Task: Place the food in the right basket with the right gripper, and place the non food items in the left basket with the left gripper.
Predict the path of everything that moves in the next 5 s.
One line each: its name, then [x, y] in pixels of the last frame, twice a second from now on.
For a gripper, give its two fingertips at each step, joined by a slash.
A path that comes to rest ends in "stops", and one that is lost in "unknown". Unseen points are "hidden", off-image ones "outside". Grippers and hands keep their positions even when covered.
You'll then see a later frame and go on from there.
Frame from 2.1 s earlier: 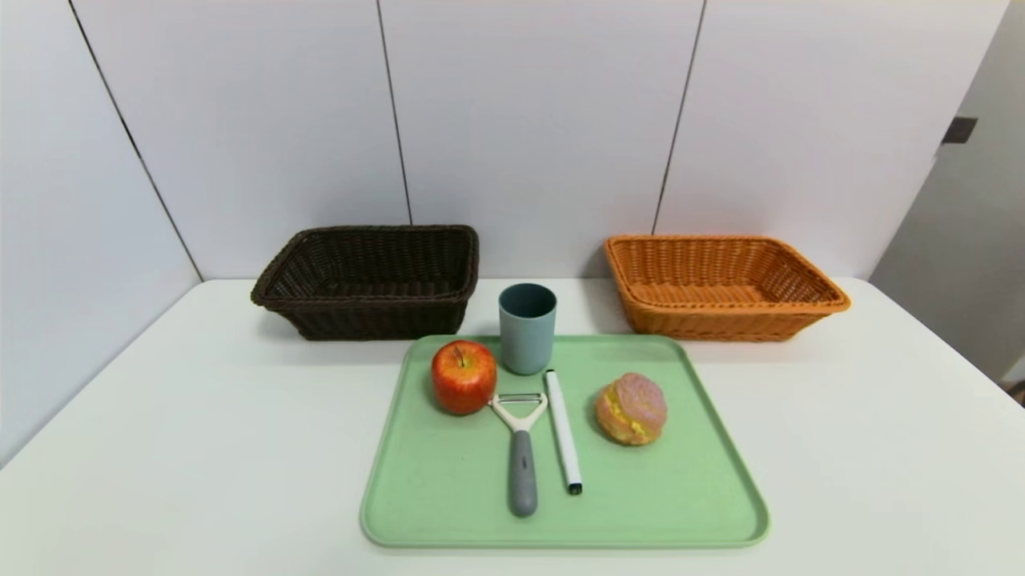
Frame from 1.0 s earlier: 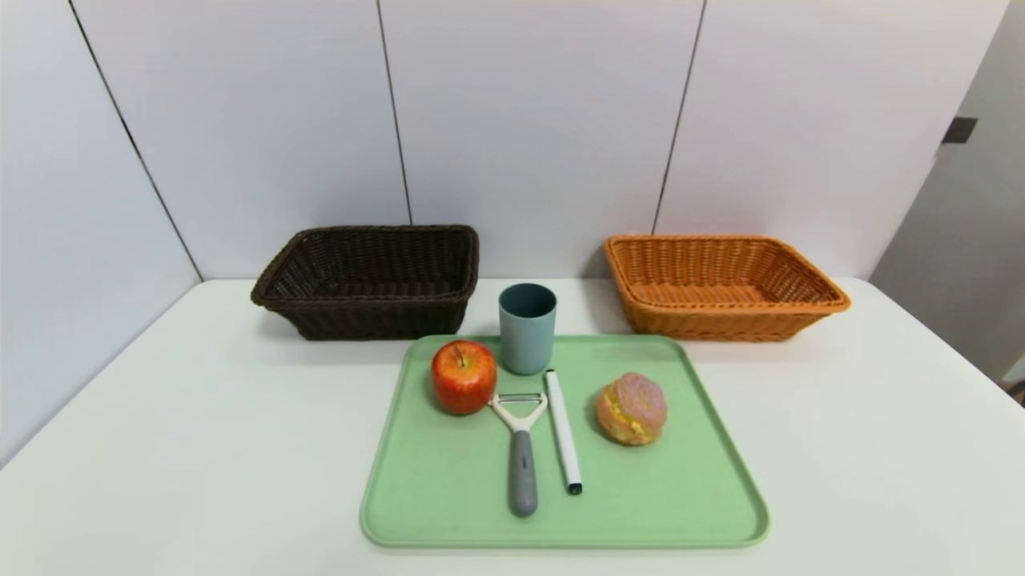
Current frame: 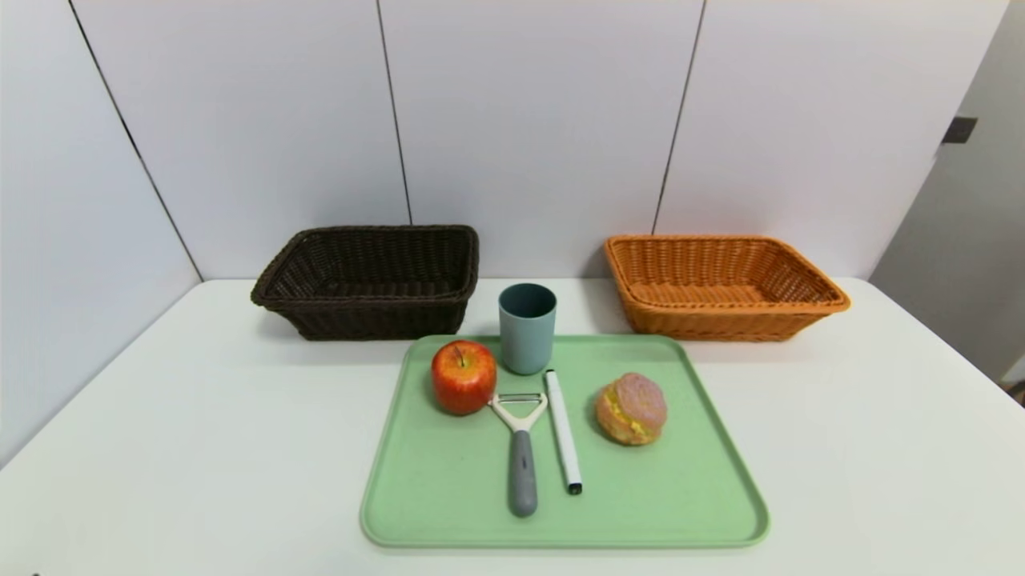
robot's left gripper: outside outside/[111, 430] [70, 407]/[170, 403] [77, 411]/[176, 406] [77, 412]/[176, 407] [77, 422]/[176, 417] [104, 426]/[198, 426] [114, 426]/[207, 428] [114, 430]/[207, 432] [114, 433]/[207, 434] [113, 448]/[207, 449]
robot's right gripper: outside outside [891, 414]/[968, 373] [787, 385]/[849, 335] [644, 361]/[709, 314] [495, 419]/[581, 369] [435, 405]/[521, 365] [428, 397]/[508, 358] [431, 399]/[507, 361] [423, 397]/[497, 360] [432, 393]/[502, 358]

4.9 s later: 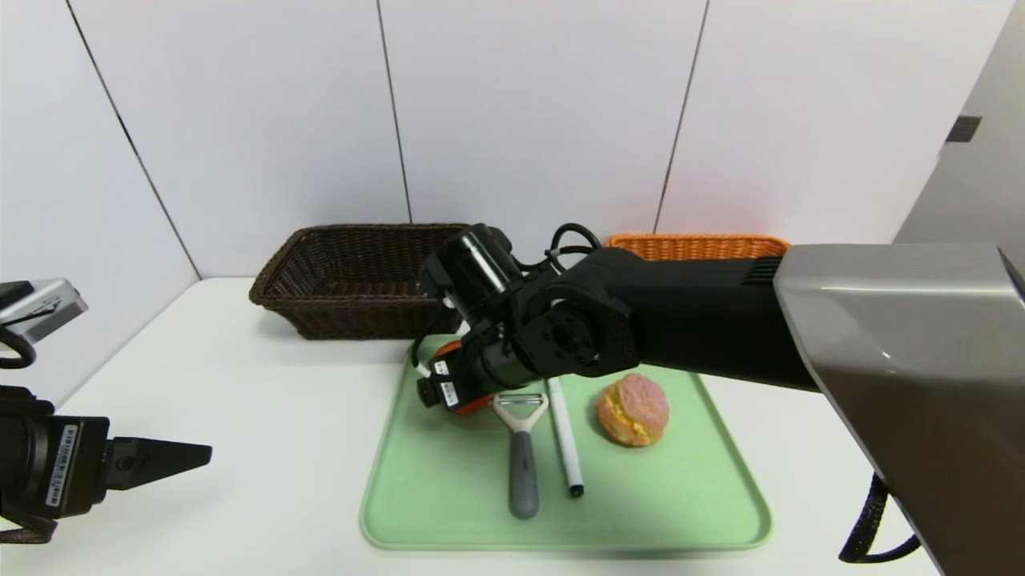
red apple: [463, 378] [463, 374] [461, 349] [490, 270] [581, 214] [667, 216] [703, 251] [709, 269] [707, 273] stops
robot's left gripper: [114, 447]/[207, 449] [111, 448]/[205, 450] [104, 447]/[198, 449] [101, 443]/[196, 445] [104, 435]/[199, 438] [106, 437]/[200, 440] [107, 438]/[201, 440] [109, 438]/[202, 440] [109, 434]/[203, 437] [172, 372]/[255, 383] [330, 326]/[401, 355]
robot's right gripper: [428, 393]/[499, 358] [444, 388]/[494, 363] [439, 369]/[489, 345] [453, 287]/[514, 267] [554, 209]/[609, 202] [654, 213]/[703, 212] [690, 252]/[734, 252] [690, 270]/[741, 270] [690, 265]/[749, 265] [710, 220]/[781, 221] [715, 189]/[797, 192]

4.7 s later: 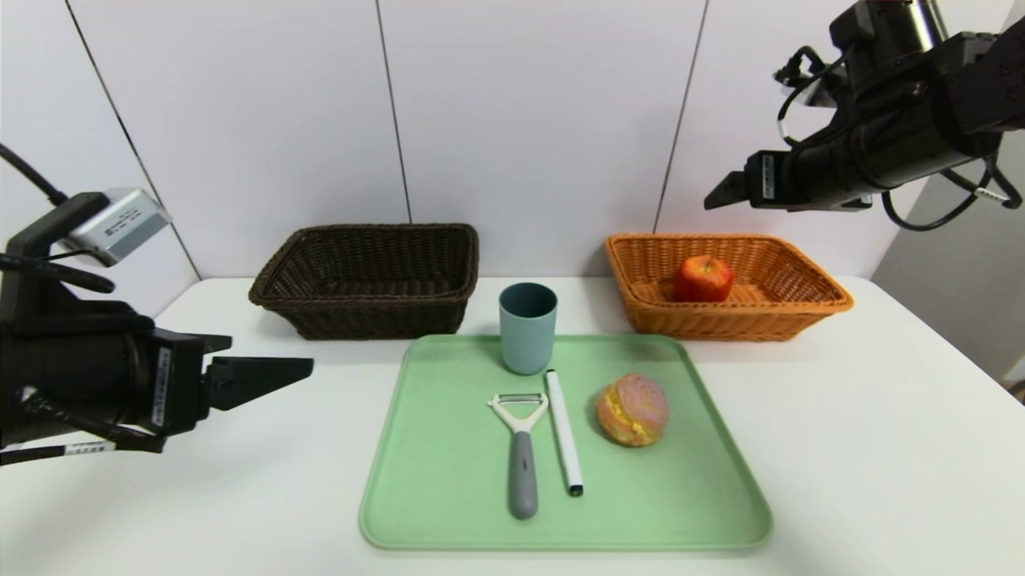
blue-grey cup: [527, 328] [527, 328] [527, 328] [527, 328] [528, 328] [532, 326] [532, 326] [533, 325] [530, 294] [508, 232] [411, 192]
robot's left gripper: [228, 345]/[305, 364] [375, 328]/[444, 362] [474, 347]/[542, 390] [506, 353]/[569, 394] [498, 351]/[557, 391] [503, 323]/[561, 356] [512, 305]/[569, 335] [521, 312]/[558, 331] [518, 281]/[557, 299] [500, 211]/[544, 225] [375, 169]/[416, 174]
robot's right gripper: [715, 207]/[790, 208] [722, 182]/[805, 186] [747, 183]/[834, 187] [750, 182]/[837, 186] [753, 181]/[841, 186] [755, 181]/[843, 186] [757, 183]/[845, 188] [759, 188]/[847, 192] stops

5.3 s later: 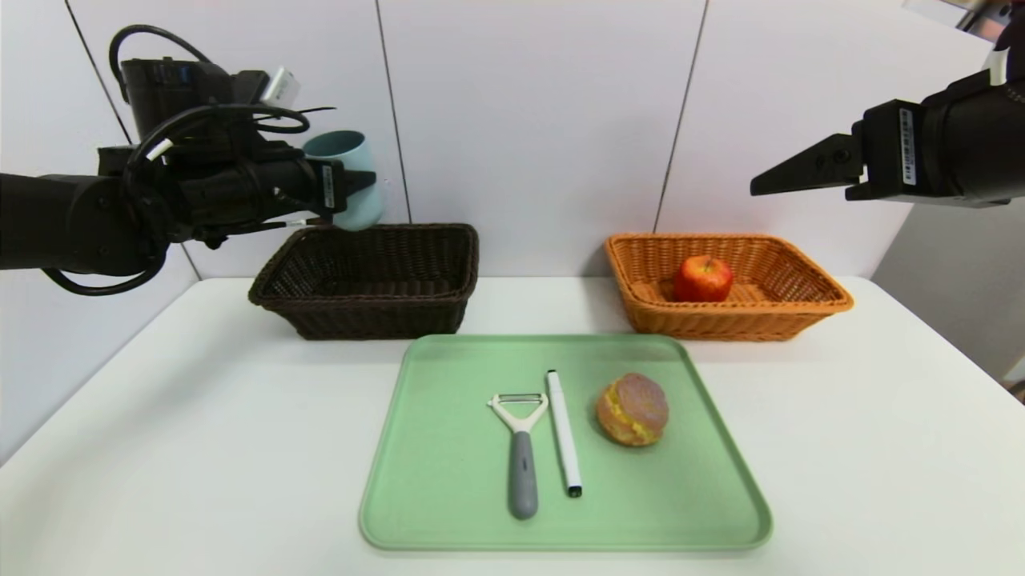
blue-grey cup: [343, 181] [313, 217] [327, 254] [329, 259] [330, 266] hidden hidden hidden hidden [330, 266] [330, 266]
robot's left gripper: [321, 175]/[362, 178] [302, 217]/[340, 218] [312, 250]/[348, 250] [310, 250]/[353, 250] [292, 227]/[346, 227] [257, 175]/[322, 173] [309, 231]/[380, 225] [401, 308]/[483, 314] [437, 367]/[522, 385] [444, 402]/[527, 418] [451, 414]/[533, 432]
robot's right gripper: [761, 192]/[849, 196] [749, 200]/[837, 202] [746, 203]/[833, 204] [743, 204]/[831, 205] [748, 201]/[836, 203] [761, 206]/[850, 208] [758, 212]/[846, 215] [755, 224]/[844, 226] [755, 232]/[843, 233] [749, 235]/[837, 235] [740, 241]/[826, 239]

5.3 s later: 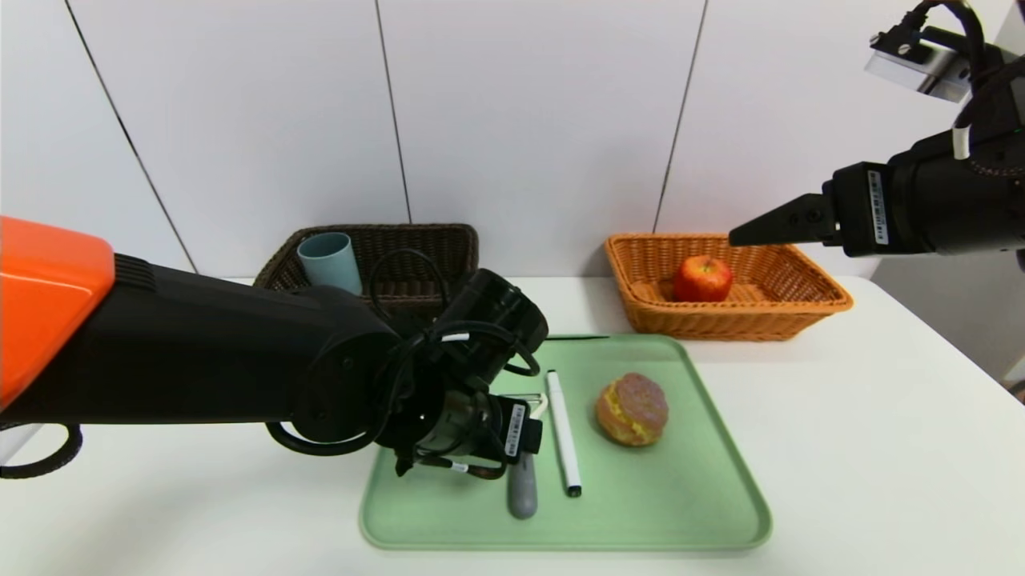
grey-handled peeler: [520, 451] [520, 451] [520, 451] [516, 451] [503, 450] [483, 427] [442, 349] [399, 261] [377, 221] [385, 233] [390, 255]
robot's left gripper: [451, 421]/[533, 438] [458, 425]/[540, 443] [460, 426]/[542, 447] [466, 433]/[536, 451] [499, 445]/[510, 448] [476, 418]/[486, 421] [442, 342]/[453, 344] [397, 246]/[408, 250] [369, 201]/[377, 207] [390, 221]/[396, 227] [398, 242]/[405, 247]

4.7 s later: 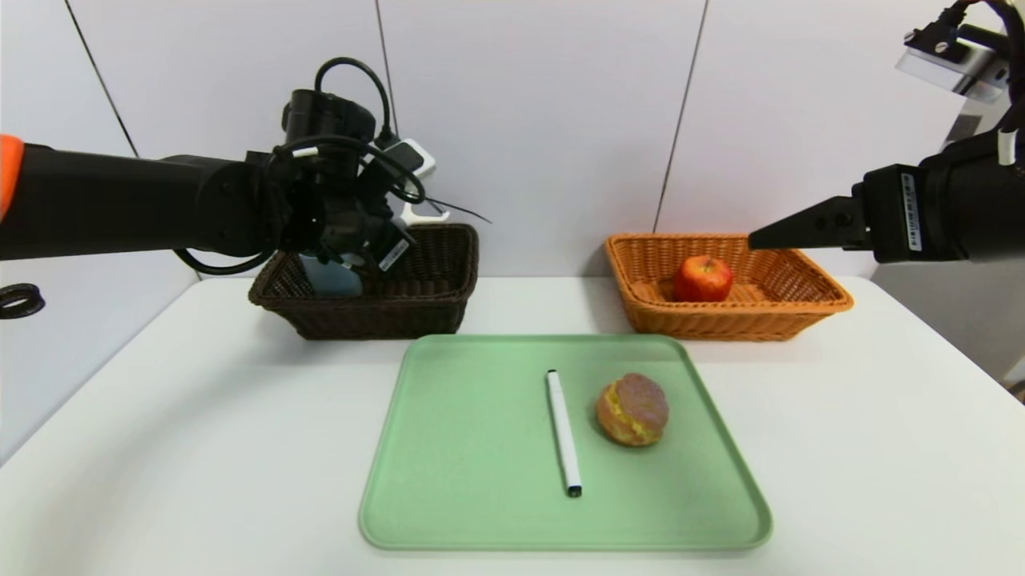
grey-handled peeler: [388, 237] [391, 265] [395, 292] [396, 296] [396, 296] hidden hidden hidden hidden [396, 296] [396, 296]
robot's left gripper: [394, 230]/[400, 236] [401, 246]/[407, 252] [393, 239]/[420, 263] [392, 213]/[445, 237] [432, 283]/[505, 298] [466, 326]/[550, 338] [491, 365]/[575, 380] [498, 391]/[582, 406] [503, 405]/[585, 421] [503, 416]/[584, 432] [505, 420]/[578, 436]
robot's right gripper: [760, 246]/[846, 246] [755, 251]/[841, 251] [756, 253]/[841, 254] [756, 254]/[841, 255] [754, 258]/[839, 258] stops

